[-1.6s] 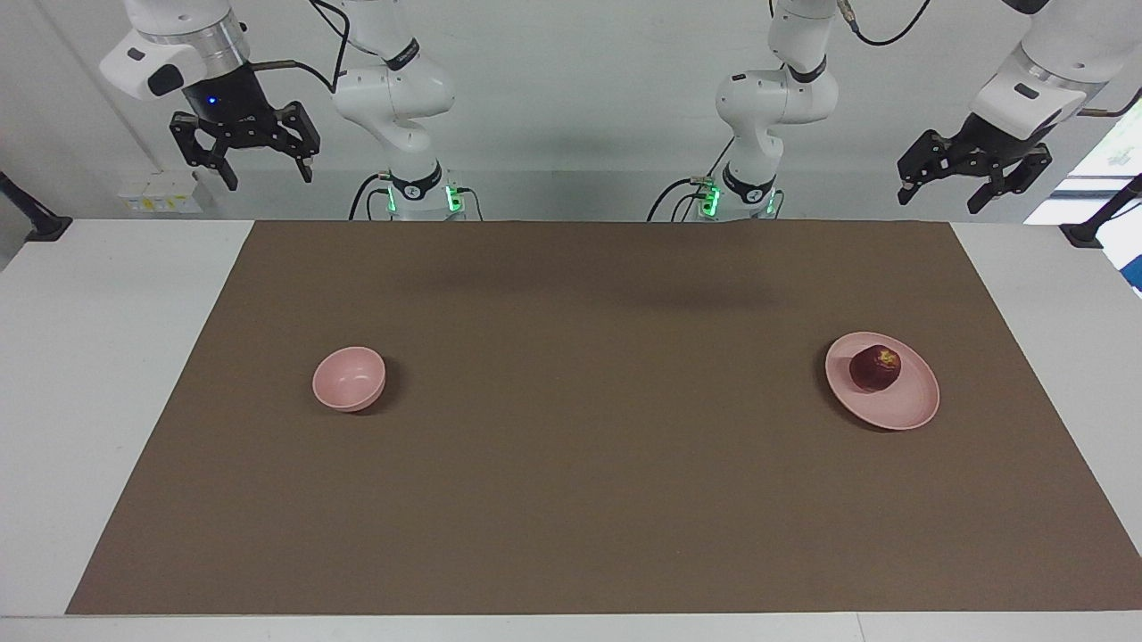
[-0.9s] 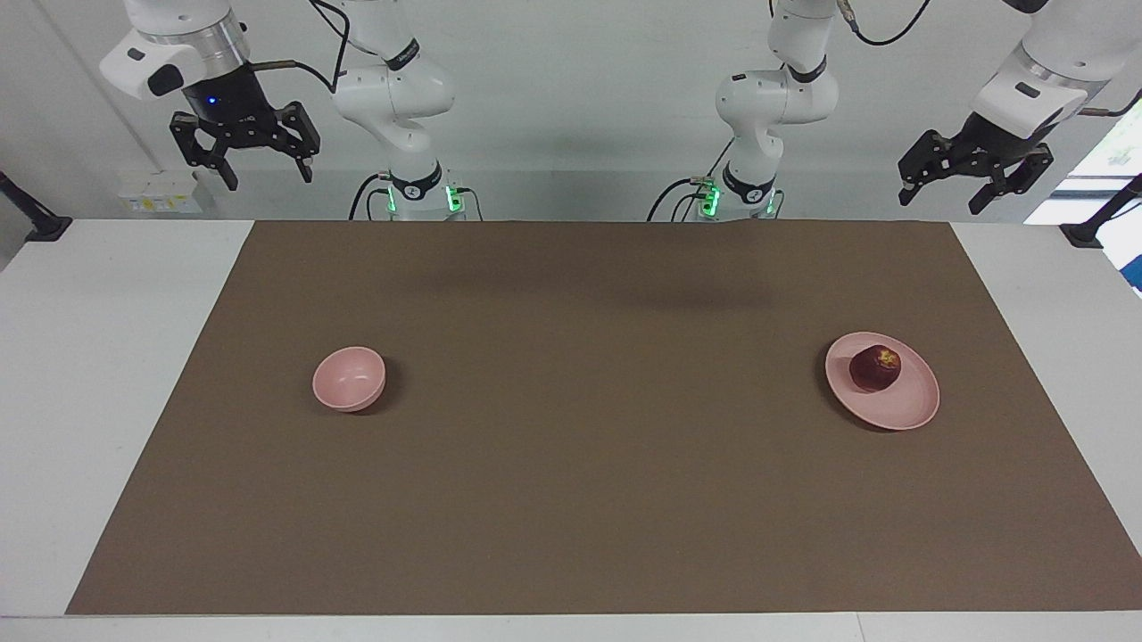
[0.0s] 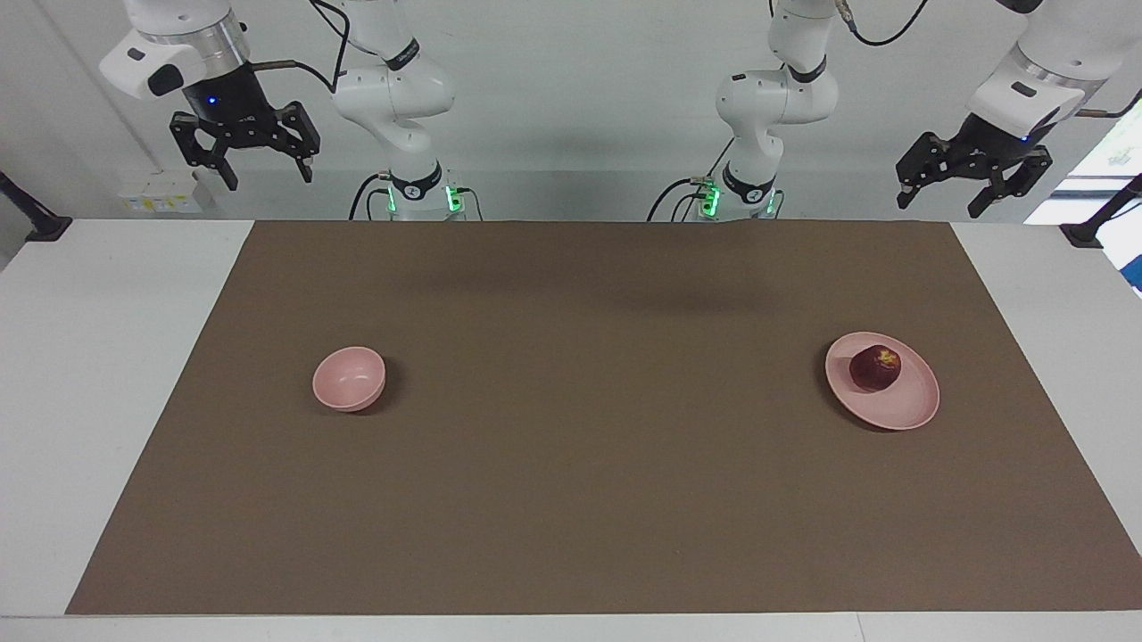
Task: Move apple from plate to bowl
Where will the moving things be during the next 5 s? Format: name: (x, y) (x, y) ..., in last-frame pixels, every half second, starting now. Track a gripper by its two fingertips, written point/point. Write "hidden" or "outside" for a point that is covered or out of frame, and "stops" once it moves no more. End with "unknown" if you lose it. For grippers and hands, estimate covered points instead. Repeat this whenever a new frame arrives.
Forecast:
red apple: (874, 367) (874, 367) (874, 367) (875, 367) (876, 367) (878, 367) (873, 358) (783, 336) (687, 312) (612, 300) (590, 294)
robot's left gripper: (906, 209)/(972, 216) (888, 247)/(950, 254) (887, 299)/(942, 302) (870, 344)/(920, 345) (860, 367)/(908, 367) (863, 370)/(899, 371) (845, 341)/(884, 345) (751, 316)/(784, 324) (665, 304)/(695, 315) (596, 290)/(626, 300) (581, 285)/(610, 298)
robot's right gripper: (236, 184)/(305, 177) (236, 184)/(305, 177) (237, 183)/(306, 176) (231, 172)/(299, 167) (248, 184)/(315, 182) (279, 197)/(344, 194) (325, 202)/(385, 198) (404, 241)/(457, 240) (463, 265)/(507, 273) (523, 276)/(553, 298) (521, 281)/(538, 310)

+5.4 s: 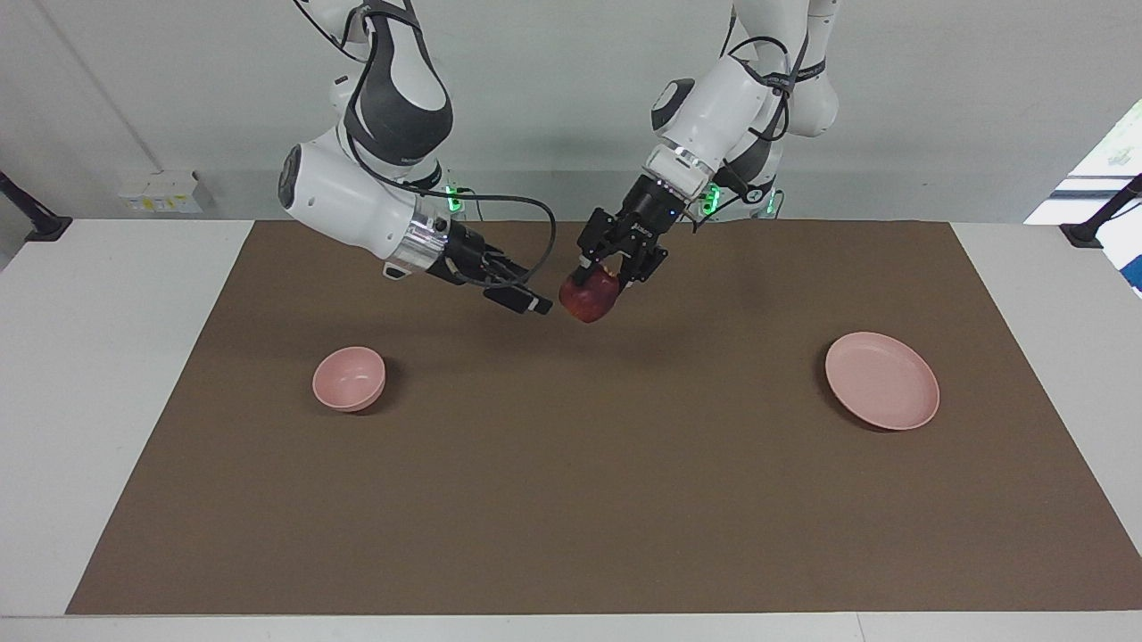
red apple: (587, 294) (580, 292) (582, 291) (582, 291) (582, 291) (579, 291) (572, 297) (525, 295) (479, 303) (397, 322) (380, 328)
robot's left gripper: (576, 282)/(604, 296) (570, 281)/(598, 294) (570, 281)/(598, 294) (571, 282)/(599, 295) (569, 279)/(602, 294) (571, 278)/(607, 293) (576, 279)/(613, 289) (609, 301)/(647, 306) (696, 325)/(739, 326) (801, 334)/(852, 339) (898, 279)/(960, 286)
robot's right gripper: (543, 273)/(565, 299) (544, 282)/(564, 308) (568, 287)/(592, 313) (577, 291)/(597, 312) (576, 291)/(596, 312) (576, 293)/(595, 314) (568, 297)/(589, 318) (517, 298)/(540, 317) (450, 310)/(484, 320) (381, 328)/(422, 330) (350, 369)/(393, 366)

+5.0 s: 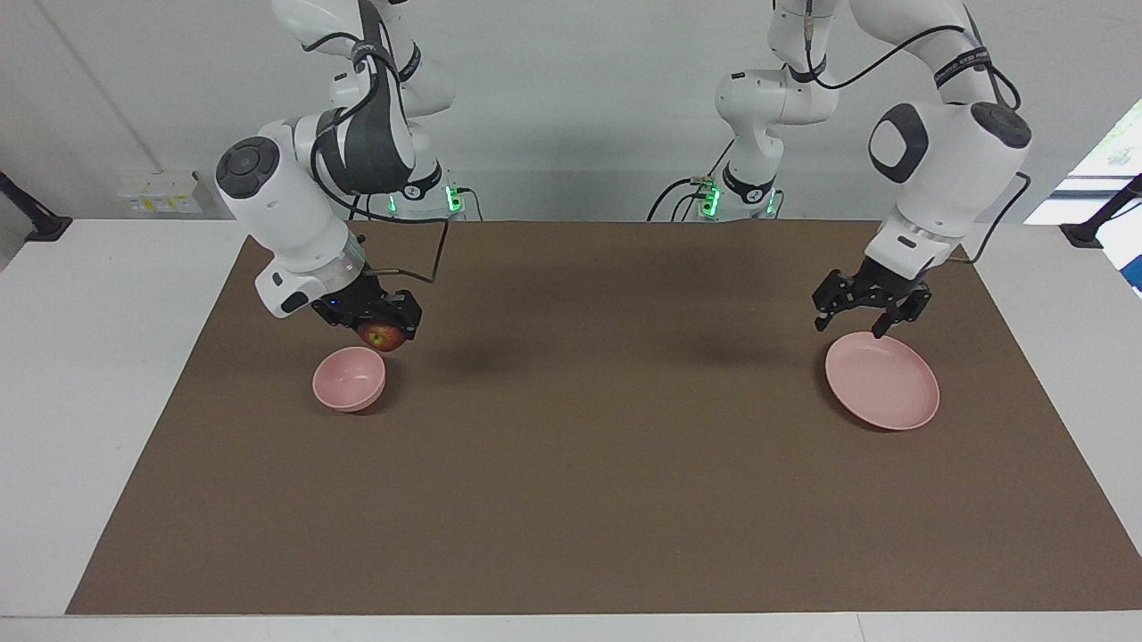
red apple: (380, 328) (355, 364) (346, 375) stops
robot's left gripper: (899, 277)/(962, 284) (917, 218)/(984, 226) (909, 212)/(973, 219) stops
robot's right gripper: (349, 369)/(393, 366) (335, 378)/(378, 374) (328, 384)/(370, 380) (330, 390)/(371, 387) (332, 391)/(373, 388) (329, 391)/(375, 387) (326, 389)/(377, 385) (312, 353)/(367, 351) (282, 286)/(340, 284) (256, 211)/(320, 210) (260, 177)/(324, 175)

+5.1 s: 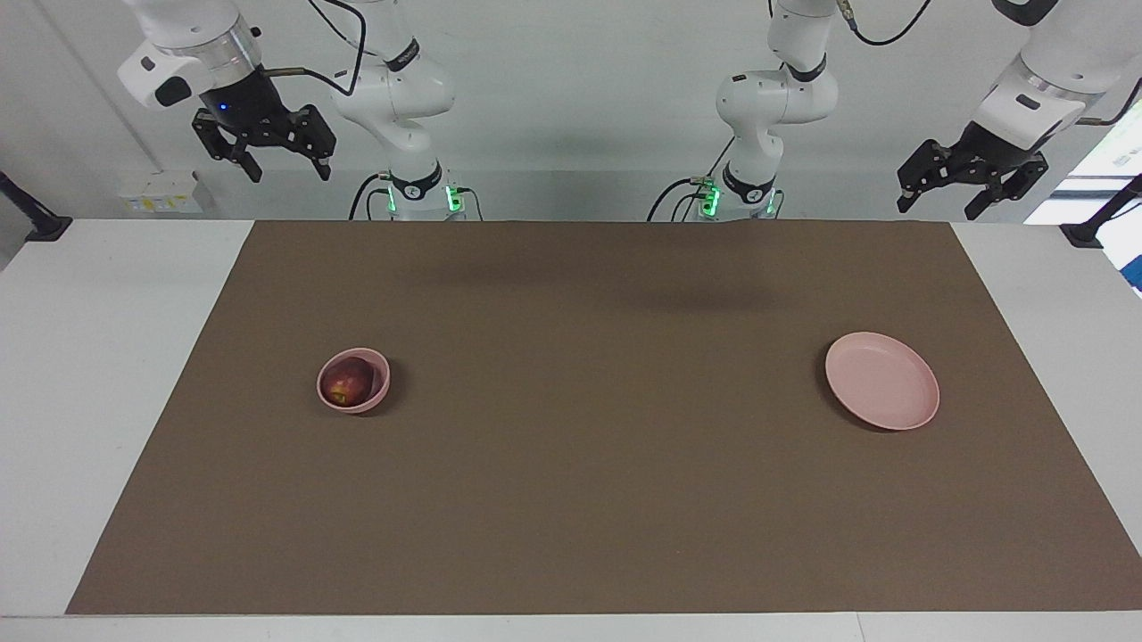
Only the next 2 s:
robot's right gripper: (260, 176)/(324, 175) (234, 170)/(297, 169) (237, 168)/(304, 166) stops

